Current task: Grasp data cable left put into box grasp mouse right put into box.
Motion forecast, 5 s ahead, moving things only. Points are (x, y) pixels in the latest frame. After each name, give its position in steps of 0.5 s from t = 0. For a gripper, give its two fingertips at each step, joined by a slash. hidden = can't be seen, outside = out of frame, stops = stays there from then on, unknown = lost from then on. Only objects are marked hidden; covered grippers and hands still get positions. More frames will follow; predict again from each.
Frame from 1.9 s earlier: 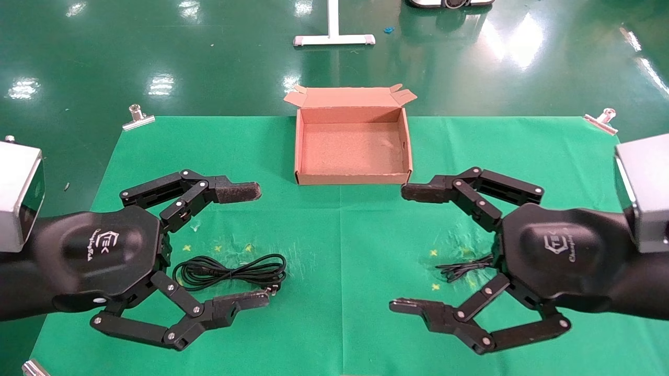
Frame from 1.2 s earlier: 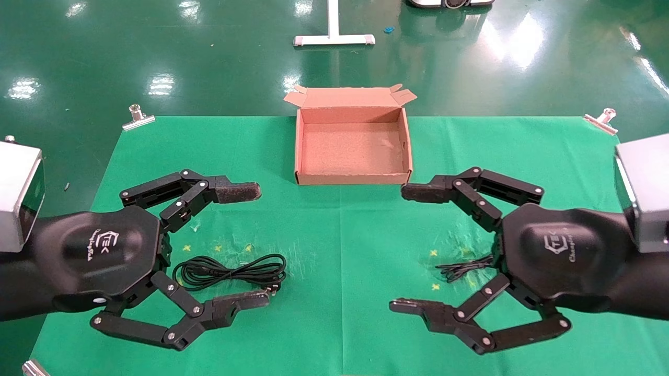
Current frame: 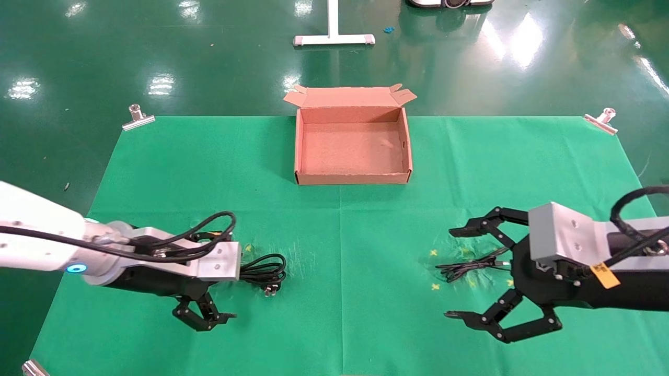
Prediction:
coiled black data cable: (230, 274) (230, 274) (230, 274) (230, 274) (230, 274) (230, 274) (231, 273) (233, 266) (236, 249) (264, 222) (343, 148)
black wired mouse: (537, 261) (537, 261) (537, 261) (537, 261) (537, 261) (537, 261) (537, 261) (537, 261) (541, 259) (557, 254) (571, 240)
robot's left gripper: (232, 311)/(240, 263) (227, 284)/(229, 242) (224, 278)/(225, 237) (223, 278)/(224, 237) (223, 278)/(224, 237) (223, 278)/(224, 237) (224, 277)/(225, 239) (226, 270)/(226, 247) (228, 262)/(228, 253) (260, 217)/(260, 210) (342, 148)/(342, 142)
robot's right gripper: (455, 305)/(457, 243) (455, 305)/(458, 243) (469, 321)/(468, 265) (497, 285)/(500, 240) (479, 277)/(484, 234) (474, 279)/(480, 237) (474, 278)/(479, 239) (472, 272)/(476, 245) (472, 261)/(474, 252) (489, 217)/(490, 214) (543, 174)/(543, 172)

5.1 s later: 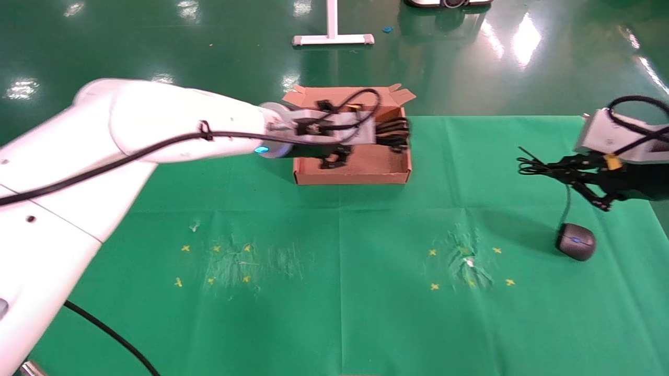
coiled black data cable: (359, 134) (348, 158) stops
black wired mouse: (574, 237) (549, 189) (495, 145) (368, 125) (353, 157) stops
robot's left gripper: (351, 145)/(351, 139) (352, 142)/(352, 133) (257, 121)/(252, 100) (210, 132)/(198, 93) (209, 135)/(194, 90) (208, 135)/(193, 91) (209, 135)/(194, 91) (209, 135)/(194, 91) (209, 135)/(194, 91) (209, 135)/(194, 91) (225, 175)/(210, 133)
robot's right gripper: (553, 172)/(554, 169) (571, 117)/(573, 114) (497, 66)/(498, 64) (376, 75)/(376, 72) (352, 101)/(353, 98) (360, 111)/(361, 106) (359, 123)/(363, 107) (357, 173)/(368, 140) (359, 213)/(374, 168) (372, 247)/(387, 188) (403, 285)/(411, 205)

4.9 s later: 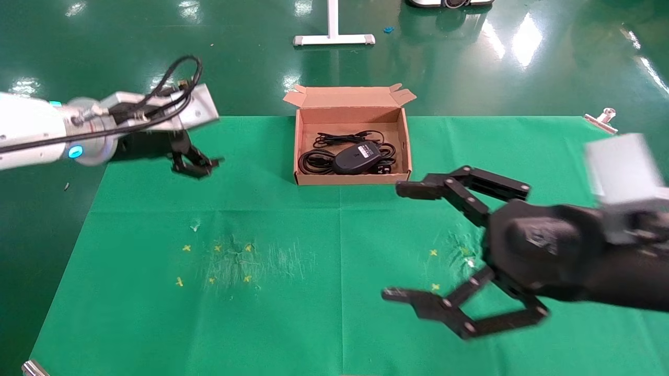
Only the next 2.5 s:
robot's left gripper: (220, 162)/(205, 120) (250, 220)/(236, 179) (277, 259)/(265, 211) (282, 281)/(273, 217) (249, 294)/(245, 203) (251, 293)/(247, 204)
robot's right gripper: (397, 279)/(406, 202) (409, 292)/(416, 207) stops

